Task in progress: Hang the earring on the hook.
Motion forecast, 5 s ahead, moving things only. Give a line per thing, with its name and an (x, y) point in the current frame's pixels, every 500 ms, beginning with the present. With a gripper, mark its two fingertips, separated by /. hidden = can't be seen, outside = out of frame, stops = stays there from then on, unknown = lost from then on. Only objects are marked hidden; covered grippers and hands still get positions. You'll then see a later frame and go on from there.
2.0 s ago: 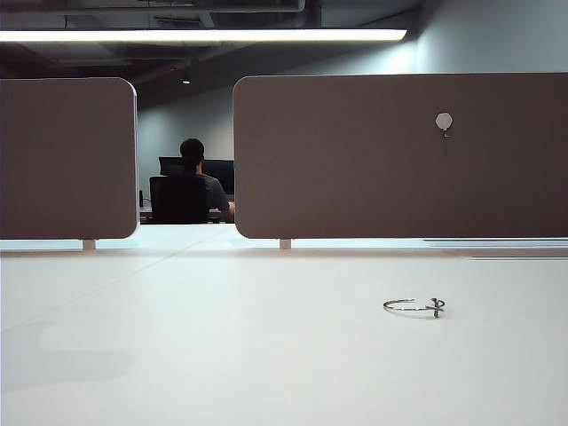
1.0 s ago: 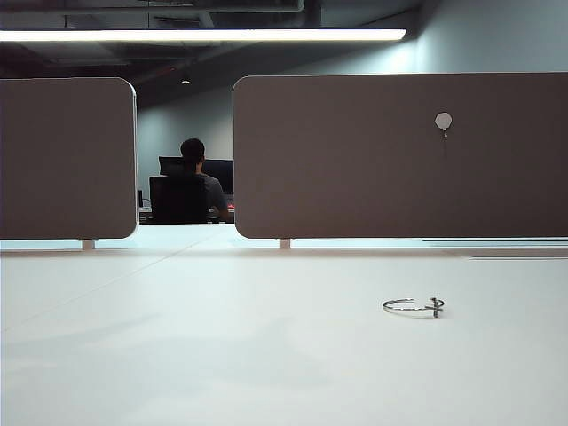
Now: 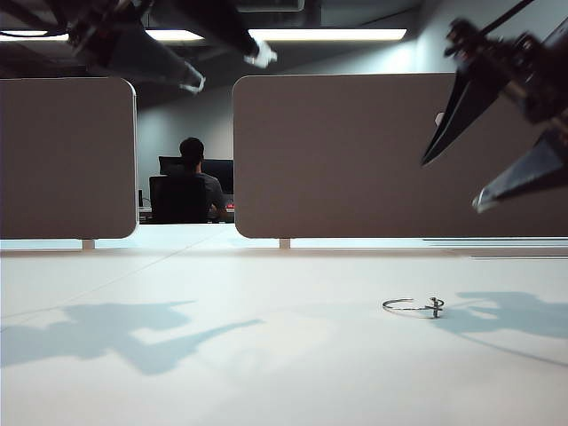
silver hoop earring: (414, 306) (414, 306) (414, 306) (410, 306) (394, 306) (384, 292) (387, 227) (440, 46) (472, 70) (459, 104) (450, 131)
robot's left gripper: (199, 77)/(255, 49) (196, 103)/(252, 82) (196, 103)/(251, 83) (188, 114)/(244, 98) (186, 115)/(241, 101) (184, 116)/(240, 103) (182, 111)/(238, 99) outside (274, 34)/(332, 16) (244, 68)/(297, 54) (244, 68)/(297, 54)
robot's right gripper: (424, 154)/(479, 195) (402, 222)/(482, 280) (393, 267)/(474, 315) (392, 280)/(448, 316) (400, 302)/(430, 322) (412, 317)/(417, 320) (399, 227)/(403, 230) (466, 33)/(470, 34) (487, 74)/(489, 76) (455, 126)/(457, 127) (465, 130)/(468, 131)

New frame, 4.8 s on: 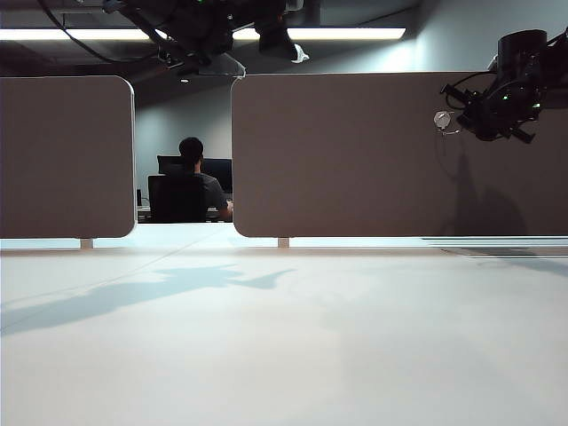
silver hoop earring: (451, 122) (450, 142) (448, 149) stops
robot's left gripper: (245, 68)/(298, 53) (244, 69)/(297, 55) (244, 74)/(297, 60) (244, 83)/(297, 69) outside outside outside outside outside outside outside
robot's right gripper: (463, 122)/(465, 123) (462, 155)/(464, 156) (451, 151)/(474, 168) (442, 157)/(464, 173) (468, 91)/(470, 92) outside outside outside outside outside outside

